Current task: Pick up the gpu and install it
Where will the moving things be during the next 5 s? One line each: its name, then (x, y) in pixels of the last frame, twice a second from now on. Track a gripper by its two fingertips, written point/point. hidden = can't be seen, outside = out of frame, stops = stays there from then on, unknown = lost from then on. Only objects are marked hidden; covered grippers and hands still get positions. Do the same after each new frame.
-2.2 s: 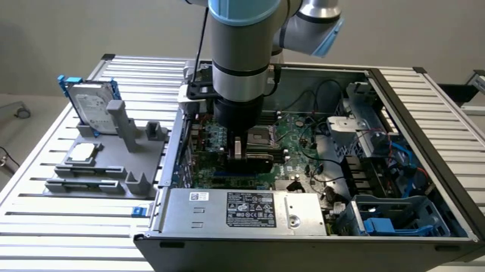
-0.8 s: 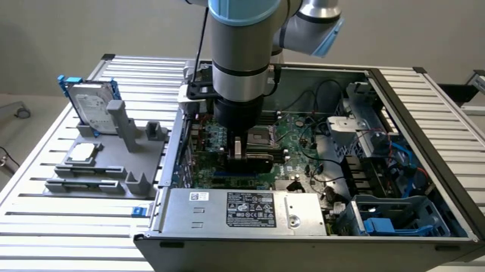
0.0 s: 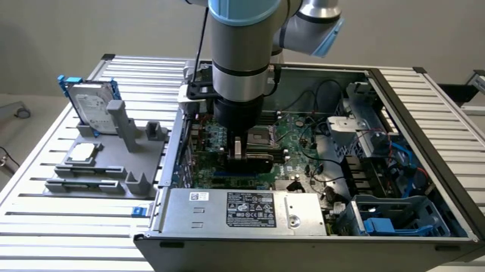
gripper: (235, 158)/(236, 165) (235, 158)/(236, 165) (235, 151)/(236, 171) (235, 141)/(237, 176) (235, 141)/(237, 176) (235, 141)/(237, 176) (235, 141)/(237, 176) (235, 139)/(237, 174) (235, 134)/(237, 168) (235, 128)/(238, 162) (236, 121)/(238, 156)

